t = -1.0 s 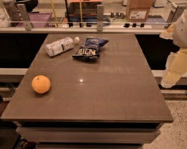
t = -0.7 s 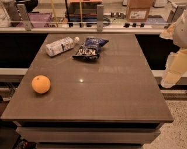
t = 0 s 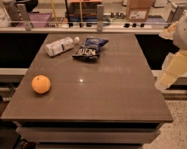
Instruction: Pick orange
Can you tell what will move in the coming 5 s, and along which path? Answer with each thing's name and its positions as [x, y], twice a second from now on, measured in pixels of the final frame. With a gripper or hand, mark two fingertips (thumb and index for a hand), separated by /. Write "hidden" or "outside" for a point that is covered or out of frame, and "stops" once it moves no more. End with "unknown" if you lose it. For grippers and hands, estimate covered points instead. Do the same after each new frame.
robot gripper: [158, 87]/[160, 35] [145, 88]/[150, 37] [130, 88]/[137, 40] [125, 86]/[132, 36] [118, 87]/[125, 38] [105, 89]/[114, 42] [92, 90]/[104, 46] [80, 89]/[94, 49] [70, 89]/[85, 52] [60, 92]/[75, 56] [46, 96]/[63, 59]

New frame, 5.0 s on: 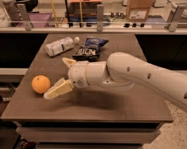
orange: [41, 84] [41, 84] [41, 84] [41, 84] [41, 82] [38, 83] [36, 84] [35, 84] stops
robot gripper: [46, 96]/[63, 59] [44, 97]/[61, 59] [40, 96]/[55, 62] [37, 93]/[49, 66] [37, 86]/[44, 72] [37, 86]/[42, 73] [36, 86]/[41, 74] [36, 85]/[40, 75] [36, 83]/[40, 74] [34, 97]/[47, 64] [33, 101]/[49, 61]
human hand: outside outside outside outside outside outside [6, 79]/[25, 74] [10, 81]/[28, 76] [13, 81]/[28, 76] outside outside

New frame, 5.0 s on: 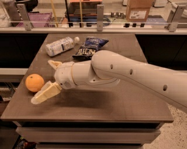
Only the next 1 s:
robot gripper: [33, 101]/[49, 61] [35, 94]/[52, 54] [41, 82]/[60, 41]

